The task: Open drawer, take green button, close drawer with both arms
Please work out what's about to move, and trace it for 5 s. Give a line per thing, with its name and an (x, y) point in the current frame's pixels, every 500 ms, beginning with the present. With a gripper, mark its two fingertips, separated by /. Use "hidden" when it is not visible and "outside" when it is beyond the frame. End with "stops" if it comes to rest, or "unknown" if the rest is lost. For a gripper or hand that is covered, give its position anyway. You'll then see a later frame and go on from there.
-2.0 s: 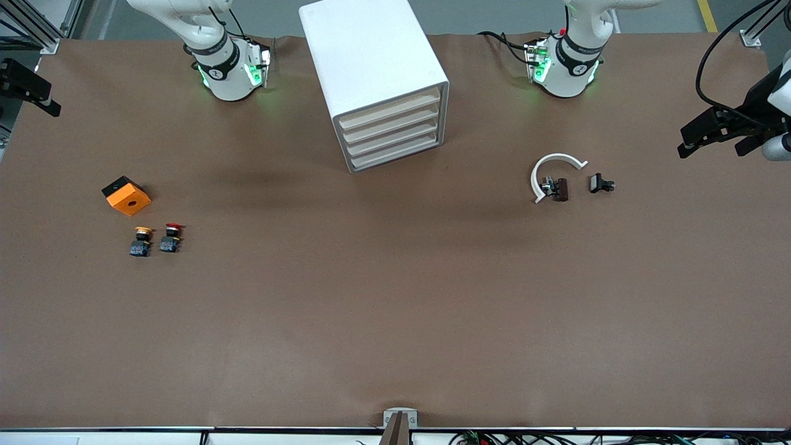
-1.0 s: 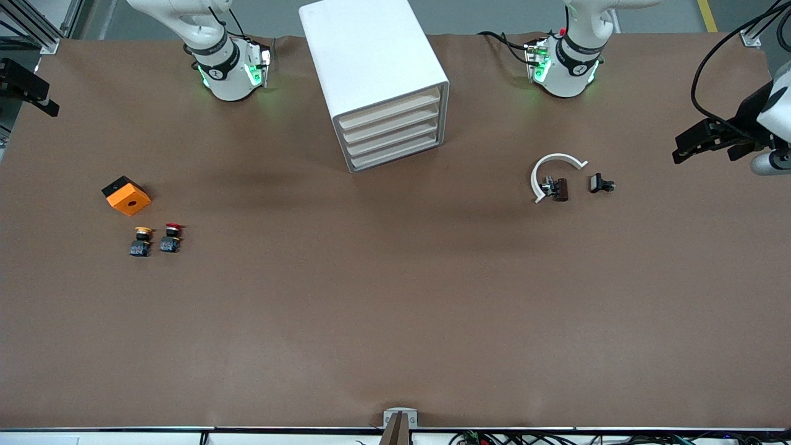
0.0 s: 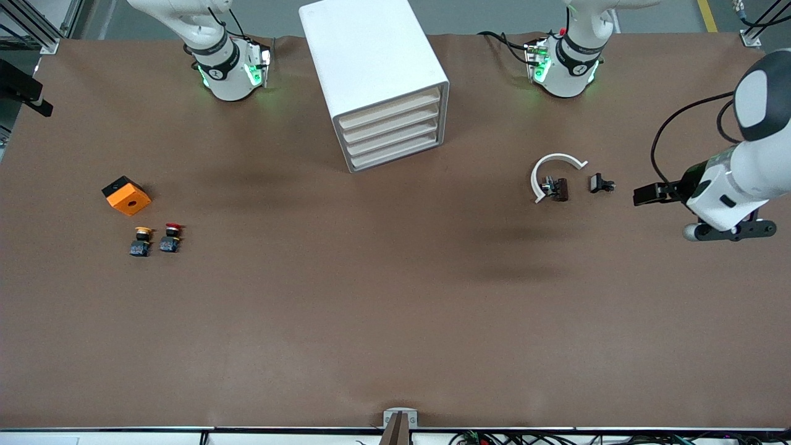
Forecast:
robot's left gripper: (637, 201)/(680, 198) (605, 220)/(644, 216) (562, 234)/(597, 224) (522, 230)/(553, 214) (505, 227)/(531, 205) (494, 219)/(515, 193) (492, 200)/(507, 173) (483, 194)/(495, 165) (474, 180)/(482, 152) (460, 165)/(467, 138) (445, 159)/(451, 133)

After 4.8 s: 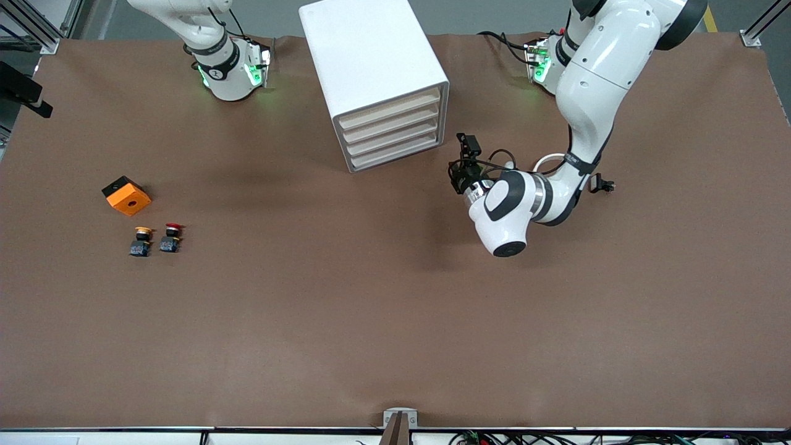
robot's left gripper: (451, 161)/(458, 134) (438, 157)/(443, 132) (428, 156)/(433, 132) (421, 151)/(425, 127) (420, 149)/(424, 127) (419, 140)/(421, 125) (420, 133)/(422, 119) (422, 127)/(424, 113) (425, 123)/(426, 116) (426, 121)/(427, 118) (429, 127)/(429, 124)
robot's right gripper: outside/(49, 113) outside/(48, 113) outside/(50, 118) (16, 144)/(66, 145) (22, 156)/(70, 158) (24, 167)/(71, 170) (20, 169)/(67, 173) (25, 166)/(70, 176) (33, 163)/(75, 179) (34, 163)/(76, 179) (41, 163)/(81, 180)

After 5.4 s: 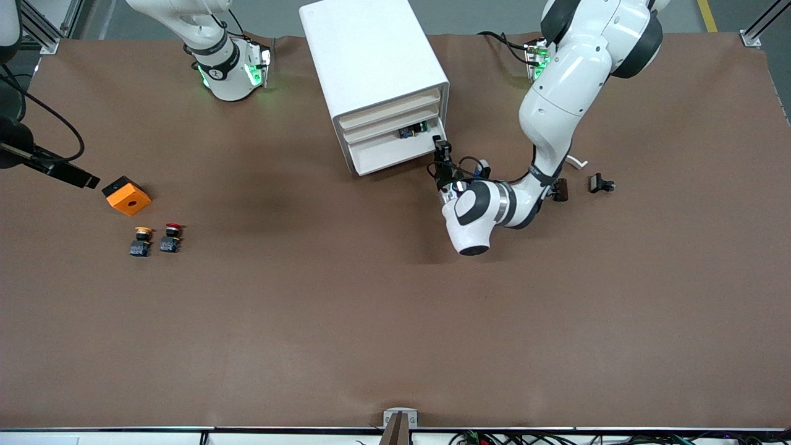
white drawer: (393, 138) (398, 148) (402, 155) stops
green push button: (413, 129) (419, 140) (423, 149) stops
robot's left gripper: (435, 140)/(435, 136) (440, 152)/(441, 148) (445, 162)/(446, 158) (446, 166)/(447, 159) (448, 183)/(449, 161) (446, 183)/(448, 160) (450, 180)/(453, 157) (459, 182)/(465, 155) (484, 195)/(499, 166) (520, 220)/(544, 195) (567, 222)/(596, 204)
robot's right gripper: (57, 162)/(96, 183) (105, 157)/(139, 184) (167, 145)/(196, 178) (269, 146)/(292, 181) (318, 146)/(334, 182) (363, 143)/(376, 177) (387, 145)/(398, 178) (399, 148)/(410, 179) (408, 142)/(420, 173) (414, 132)/(428, 161) (413, 133)/(427, 161)

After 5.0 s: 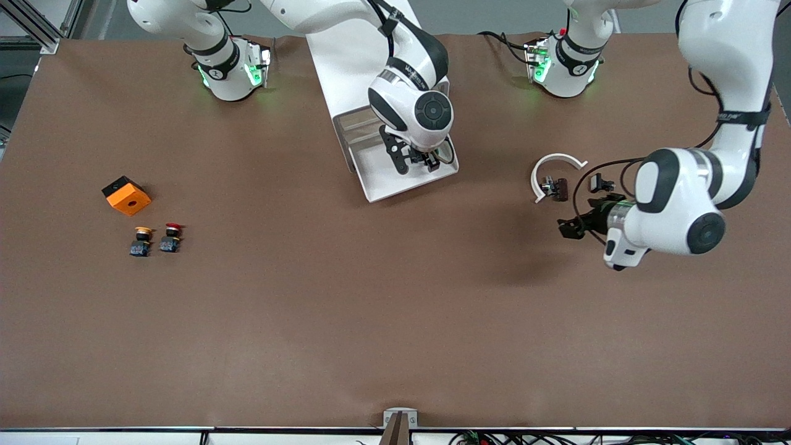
green push button: (424, 152) (424, 153) (424, 158) (414, 171) (389, 192) (349, 210) (302, 223) (247, 219) (219, 224) (204, 232) (197, 235)
robot's left gripper: (562, 223)/(590, 204) (611, 222)/(643, 212) (661, 207)/(697, 198) (682, 190)/(724, 184) (707, 174)/(757, 170) (685, 176)/(736, 174) (682, 179)/(733, 178) (682, 179)/(733, 178) (688, 170)/(740, 170) (689, 167)/(742, 166) (686, 164)/(739, 164)
robot's right gripper: (413, 132)/(427, 161) (413, 134)/(426, 162) (416, 145)/(423, 159) (410, 157)/(416, 171) (377, 179)/(386, 193) (335, 208)/(347, 220) (287, 221)/(301, 228) (240, 217)/(255, 220) (205, 226)/(221, 228) (185, 236)/(200, 239) (189, 235)/(203, 238)

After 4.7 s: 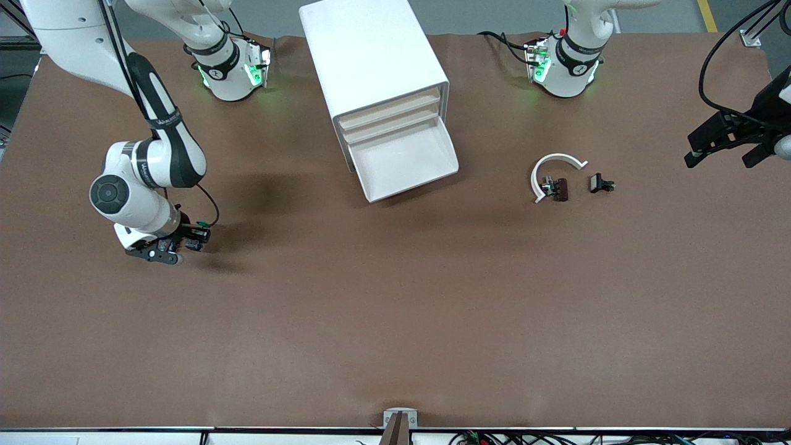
white drawer: (403, 158) (403, 158) (403, 158) (403, 158) (403, 158) (403, 158) (403, 158) (403, 158) (401, 155) (398, 149) (393, 140)
robot's left gripper: (689, 164)/(742, 164) (685, 164)/(738, 164) (685, 163)/(738, 163) (668, 175)/(717, 171) (573, 211)/(614, 205) (498, 223)/(535, 215) (446, 220)/(480, 211) (411, 207)/(443, 197) (398, 197)/(428, 188) (392, 189)/(421, 178) (384, 179)/(413, 168)
robot's right gripper: (189, 236)/(203, 239) (189, 235)/(203, 237) (190, 235)/(205, 237) (192, 234)/(206, 236) (189, 237)/(207, 238) (174, 240)/(207, 242) (145, 240)/(182, 241) (108, 227)/(150, 228) (49, 197)/(98, 199) (37, 185)/(88, 187) (41, 185)/(89, 188)

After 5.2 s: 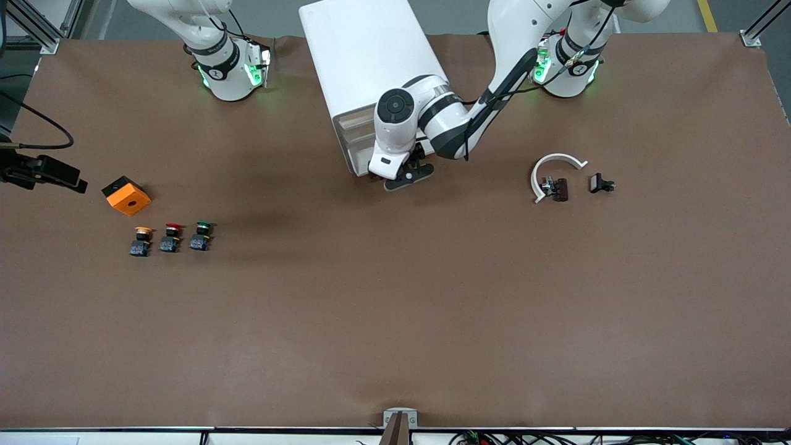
robot's left gripper: (381, 175)/(410, 164) (376, 167)/(404, 156) (372, 161)/(401, 150) (369, 159)/(397, 146) (368, 158)/(395, 146) (373, 182)/(400, 167) (413, 233)/(440, 215) (478, 259)/(506, 238) (566, 247)/(603, 231) (645, 207)/(689, 201) (687, 182)/(734, 179)
robot's right gripper: (34, 184)/(82, 188) (13, 162)/(64, 167) (15, 161)/(65, 165) (12, 154)/(61, 163) outside/(49, 154) outside/(48, 141) outside/(50, 141) outside/(49, 140) (1, 136)/(55, 139) (14, 136)/(69, 137) (11, 135)/(65, 137)

